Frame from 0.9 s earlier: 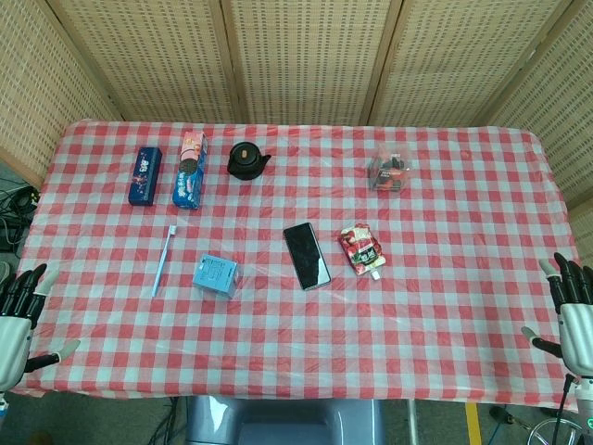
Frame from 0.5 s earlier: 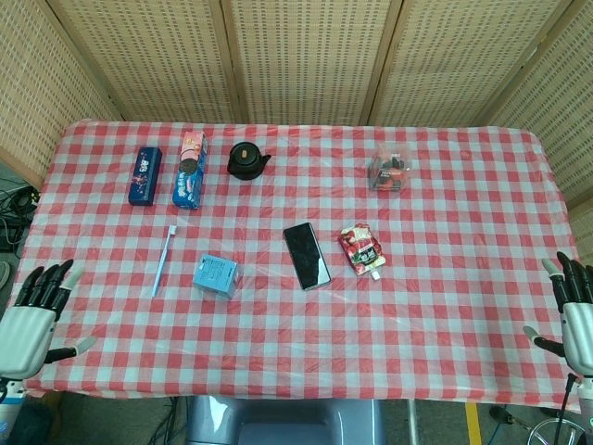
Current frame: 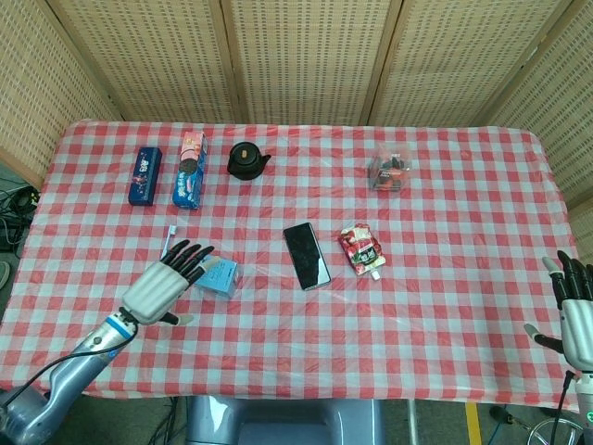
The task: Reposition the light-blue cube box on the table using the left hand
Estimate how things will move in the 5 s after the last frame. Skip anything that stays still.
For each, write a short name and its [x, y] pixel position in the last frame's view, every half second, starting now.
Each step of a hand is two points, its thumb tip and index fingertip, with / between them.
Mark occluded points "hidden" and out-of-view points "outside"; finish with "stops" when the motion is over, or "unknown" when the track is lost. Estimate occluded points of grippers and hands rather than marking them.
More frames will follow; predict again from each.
light-blue cube box: [216, 276] [216, 276] [218, 272] [238, 263] [245, 258] [246, 267] stops
left robot hand: [193, 317]/[221, 258] [211, 299]/[247, 252] [213, 291]/[243, 258] [237, 281]/[242, 239] [246, 273]/[241, 231] [247, 284]/[249, 232] [230, 284]/[237, 222] [229, 285]/[251, 226] [237, 288]/[271, 237] [248, 289]/[279, 248] [248, 286]/[272, 258]

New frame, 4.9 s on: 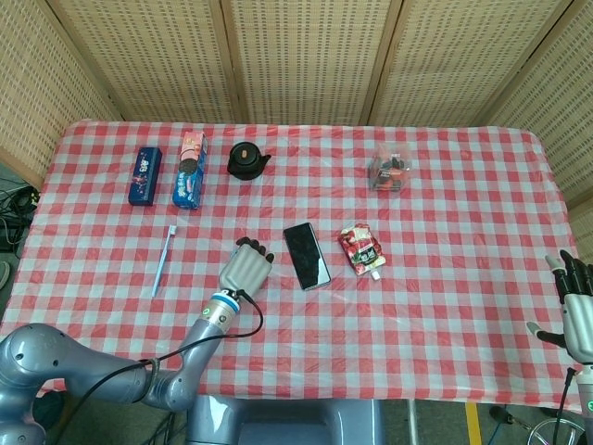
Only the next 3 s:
light-blue cube box: [246, 267] [248, 269] [262, 261] [253, 268] [246, 276] stops
left robot hand: [248, 286]/[271, 259] [248, 286]/[272, 256] [260, 274]/[263, 238] [251, 278]/[249, 244] [245, 281]/[239, 224] [197, 277]/[183, 212] [161, 273]/[143, 208]

